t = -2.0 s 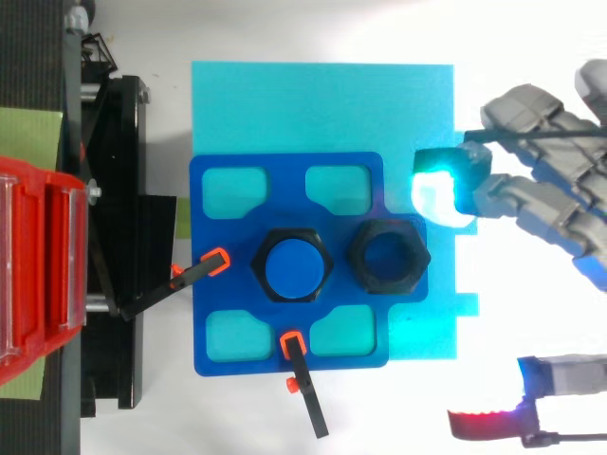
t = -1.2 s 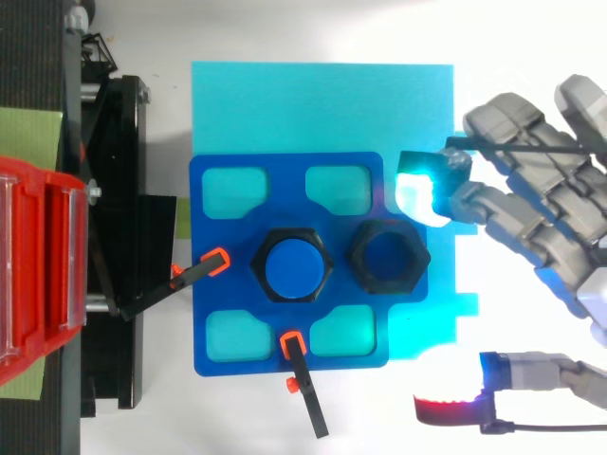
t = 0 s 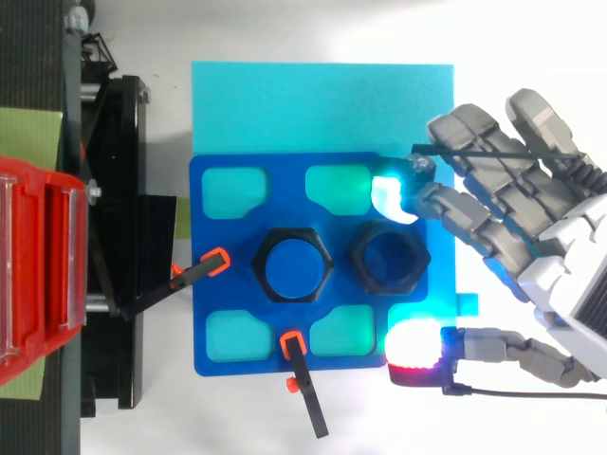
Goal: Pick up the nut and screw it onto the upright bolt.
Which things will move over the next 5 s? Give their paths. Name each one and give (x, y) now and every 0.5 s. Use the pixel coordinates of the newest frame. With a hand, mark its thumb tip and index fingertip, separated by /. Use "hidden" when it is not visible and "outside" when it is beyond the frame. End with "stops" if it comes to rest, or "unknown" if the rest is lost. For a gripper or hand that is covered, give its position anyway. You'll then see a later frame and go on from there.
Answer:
black hexagonal nut: (388, 257) (388, 257) (391, 262) (393, 279) (443, 270) (427, 267) (310, 280) (296, 276) (308, 263) (301, 255) (300, 264)
five-fingered robot hand: (404, 341)/(393, 207) (399, 333)/(394, 209) (397, 327)/(400, 213) (402, 340)/(402, 227) (459, 337)/(452, 210) (453, 351)/(428, 194) (347, 358)/(303, 205) (335, 344)/(287, 209) (346, 326)/(299, 200) (337, 321)/(289, 192) (337, 328)/(288, 201)

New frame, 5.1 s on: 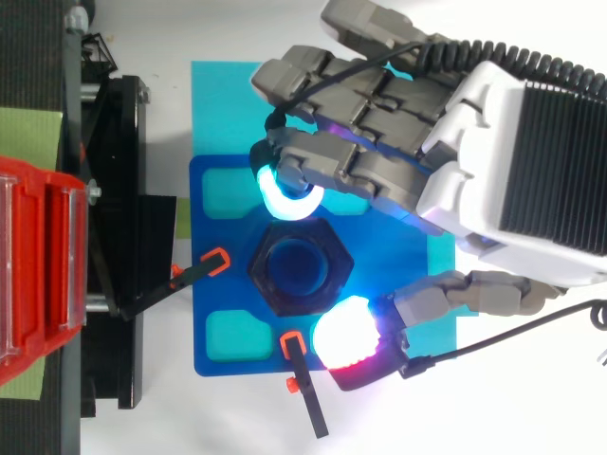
five-fingered robot hand: (337, 330)/(288, 204) (337, 339)/(287, 212) (336, 333)/(287, 207) (329, 329)/(283, 204) (330, 330)/(284, 206) (332, 331)/(285, 208) (333, 332)/(286, 209) (333, 332)/(289, 209) (331, 332)/(280, 206) (325, 343)/(263, 209) (319, 370)/(255, 230)

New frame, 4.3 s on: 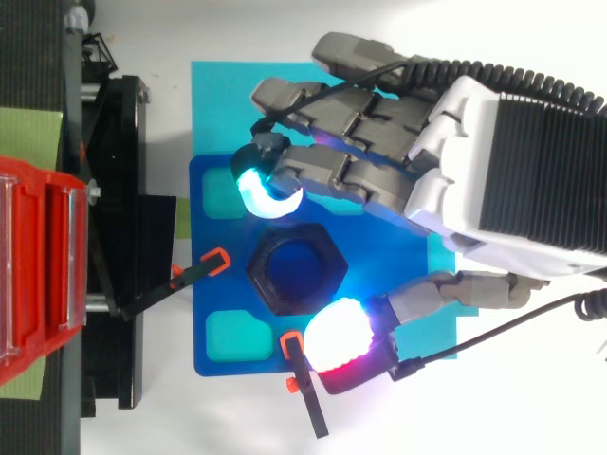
five-fingered robot hand: (327, 333)/(267, 201) (321, 359)/(258, 222) (316, 386)/(250, 243) (312, 404)/(244, 259) (316, 385)/(252, 250) (322, 349)/(277, 230) (327, 312)/(301, 210) (325, 298)/(303, 196) (312, 337)/(245, 195) (310, 431)/(201, 262) (321, 445)/(213, 293)

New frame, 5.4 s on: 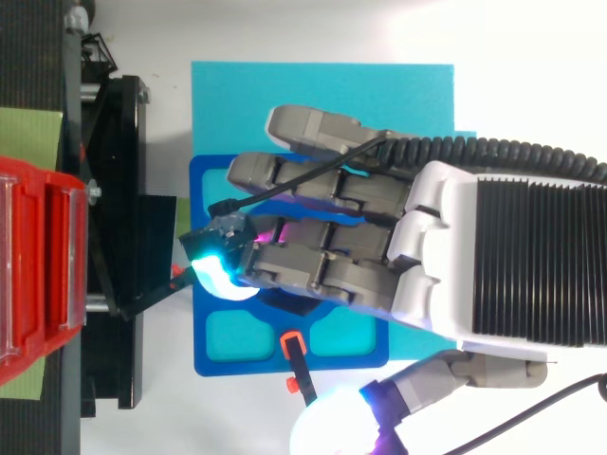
five-fingered robot hand: (322, 431)/(221, 283) (328, 400)/(231, 262) (333, 368)/(245, 241) (337, 333)/(278, 220) (338, 317)/(302, 209) (330, 339)/(247, 201) (324, 397)/(206, 257) (326, 422)/(209, 297) (330, 405)/(227, 286) (335, 343)/(257, 237) (342, 297)/(315, 210)

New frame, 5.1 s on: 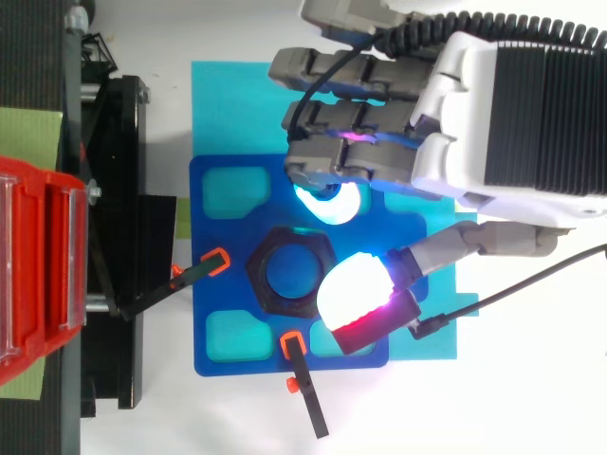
five-fingered robot hand: (343, 289)/(327, 207) (338, 302)/(270, 190) (331, 356)/(234, 226) (330, 396)/(230, 263) (336, 373)/(247, 250) (338, 351)/(263, 236) (338, 326)/(287, 221) (338, 301)/(311, 207) (312, 335)/(247, 223) (296, 355)/(213, 235) (296, 353)/(223, 239)

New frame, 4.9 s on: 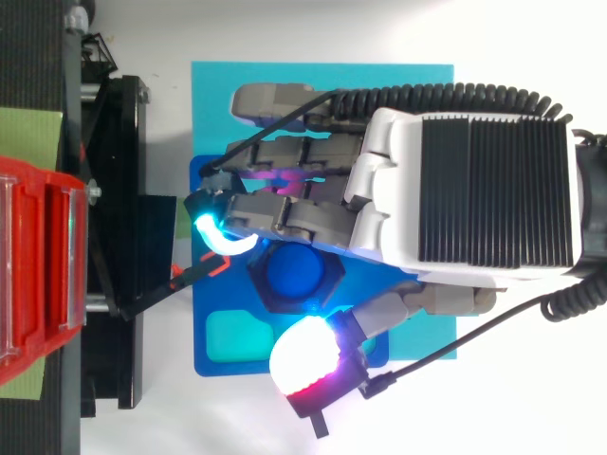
five-fingered robot hand: (296, 354)/(222, 239) (297, 350)/(227, 237) (297, 355)/(232, 242) (304, 336)/(248, 229) (319, 292)/(293, 206) (314, 283)/(266, 183) (304, 319)/(234, 205) (294, 377)/(213, 256) (292, 405)/(203, 281) (303, 380)/(212, 262) (313, 354)/(234, 242)

